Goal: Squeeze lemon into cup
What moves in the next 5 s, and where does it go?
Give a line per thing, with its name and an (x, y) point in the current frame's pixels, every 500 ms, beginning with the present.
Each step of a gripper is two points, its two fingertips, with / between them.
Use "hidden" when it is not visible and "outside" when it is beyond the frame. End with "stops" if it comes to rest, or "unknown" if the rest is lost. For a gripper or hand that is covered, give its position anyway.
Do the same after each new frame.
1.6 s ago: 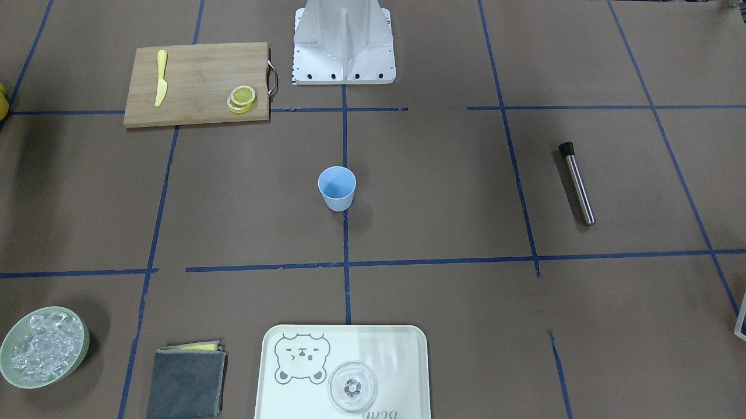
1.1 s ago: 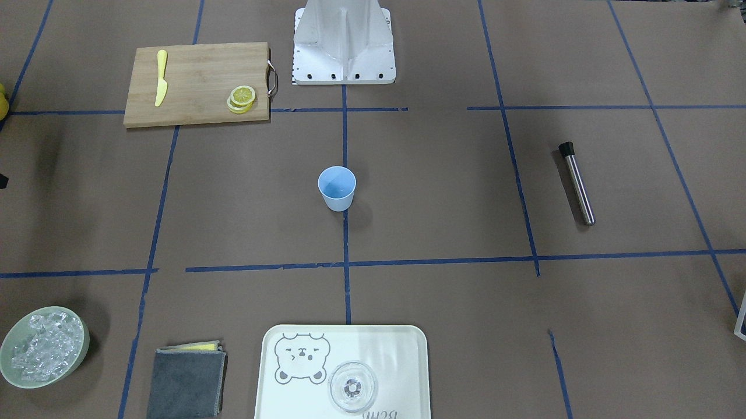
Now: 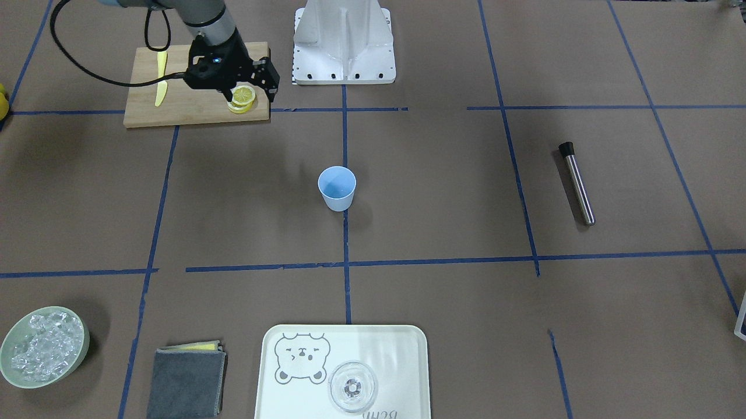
lemon slice: (242, 94) (242, 94) (242, 94) (242, 94) (242, 94) (242, 94) (240, 93) (237, 91) (234, 88) (229, 79) (233, 78)
robot's left gripper: outside outside outside outside outside outside outside/(743, 143) stops
robot's right gripper: (279, 96)/(240, 94) (269, 96)/(234, 90) (258, 105)/(223, 98) (259, 105)/(224, 99) (259, 104)/(225, 98) (254, 103)/(230, 99) (249, 99)/(234, 96) (242, 96)/(235, 95) (241, 95)/(234, 94) (233, 87)/(228, 86) (239, 87)/(234, 86)

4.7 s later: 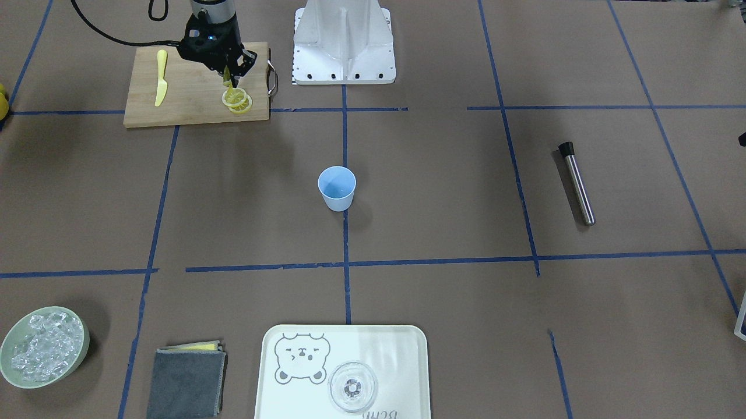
lemon slice: (227, 77) (236, 78) (274, 116) (310, 154) (318, 164) (326, 173) (333, 180) (339, 186) stops
robot's left gripper: outside/(743, 142) outside/(743, 142) outside/(743, 142) outside/(742, 140) outside/(741, 138) outside/(741, 137) outside/(741, 137) outside/(741, 136) outside/(729, 139) (690, 177)/(651, 172) (632, 198)/(593, 196)
robot's right gripper: (233, 85)/(228, 84) (252, 94)/(247, 93) (296, 137)/(290, 136) (336, 182)/(330, 181) (332, 181)/(326, 180) (332, 177)/(327, 176) (336, 176)/(323, 174) (342, 177)/(317, 173) (330, 175)/(297, 170) (235, 160)/(193, 155) (185, 162)/(139, 160)

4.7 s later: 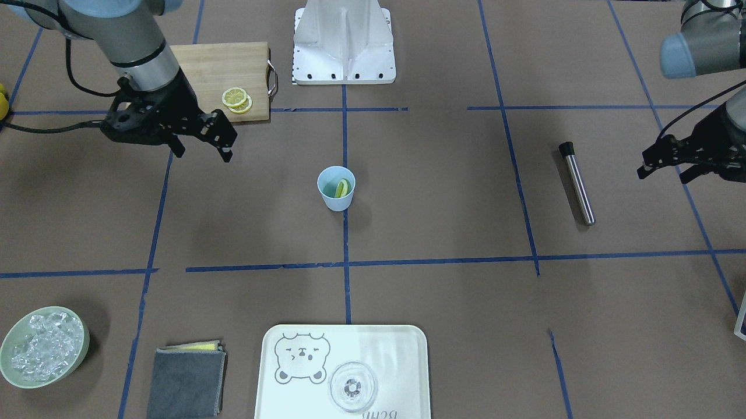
steel muddler with black tip: (577, 183) (577, 183) (576, 182) (574, 180) (553, 176) (492, 166) (430, 157) (378, 151) (361, 161) (344, 170) (337, 175)
robot's left gripper: (668, 185)/(629, 181) (620, 201)/(583, 200) (600, 204)/(567, 204) (588, 204)/(576, 204) (578, 198)/(565, 196) (553, 187)/(539, 185) (423, 164)/(407, 157) (370, 162)/(352, 156) (361, 176)/(344, 171) (347, 176)/(331, 172) (343, 184)/(327, 179)
robot's right gripper: (208, 160)/(164, 157) (183, 163)/(137, 160) (183, 163)/(136, 161) (183, 164)/(136, 161) (183, 164)/(137, 161) (177, 166)/(131, 163) (146, 174)/(97, 169) (133, 176)/(84, 171) stops

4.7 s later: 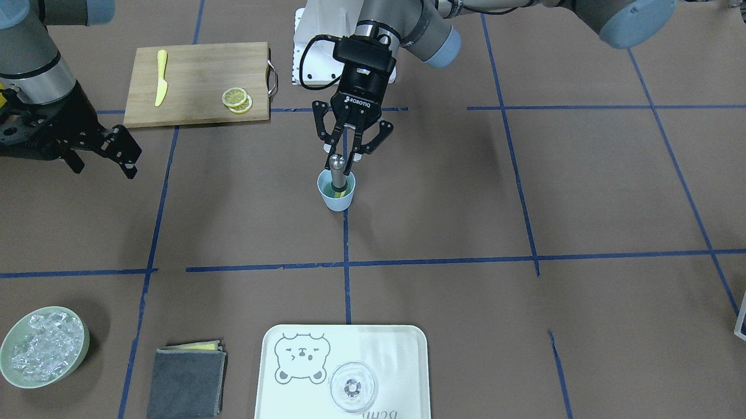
steel muddler with black tip: (338, 173) (336, 175) (334, 178) (332, 176) (359, 176) (404, 179) (453, 179) (507, 175) (562, 171) (586, 171) (584, 175)
robot's left gripper: (345, 179)/(329, 174) (342, 184)/(326, 179) (339, 187)/(324, 182) (339, 187)/(324, 183) (323, 142)/(308, 135) (370, 138)/(353, 131) (483, 204)/(466, 199) (591, 229)/(575, 226) (597, 191)/(585, 191) (599, 193)/(588, 193) (591, 196)/(580, 197)
robot's right gripper: (132, 175)/(83, 170) (133, 175)/(84, 170) (133, 175)/(84, 170) (133, 175)/(85, 170) (133, 175)/(85, 170) (133, 176)/(84, 171) (117, 178)/(66, 173) (53, 181)/outside (16, 182)/outside stops

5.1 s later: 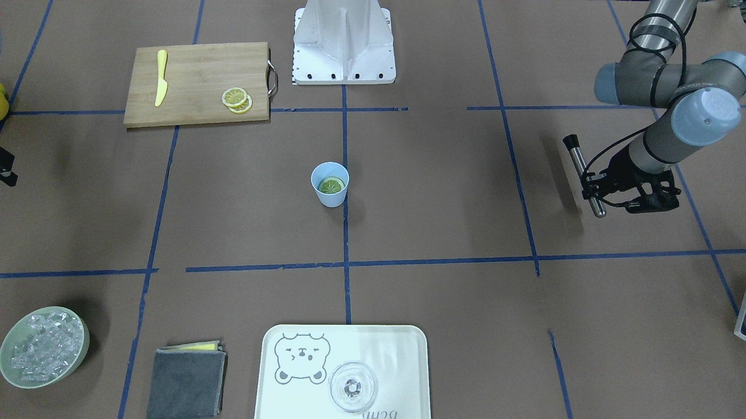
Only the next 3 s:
steel muddler with black tip: (584, 176) (575, 176) (567, 177) stops
robot's left gripper: (588, 196)/(577, 196) (577, 197)/(564, 197) (601, 188)/(563, 184) outside/(699, 169) outside outside outside
robot's right gripper: (13, 181)/outside (14, 181)/outside (12, 181)/outside outside outside outside outside

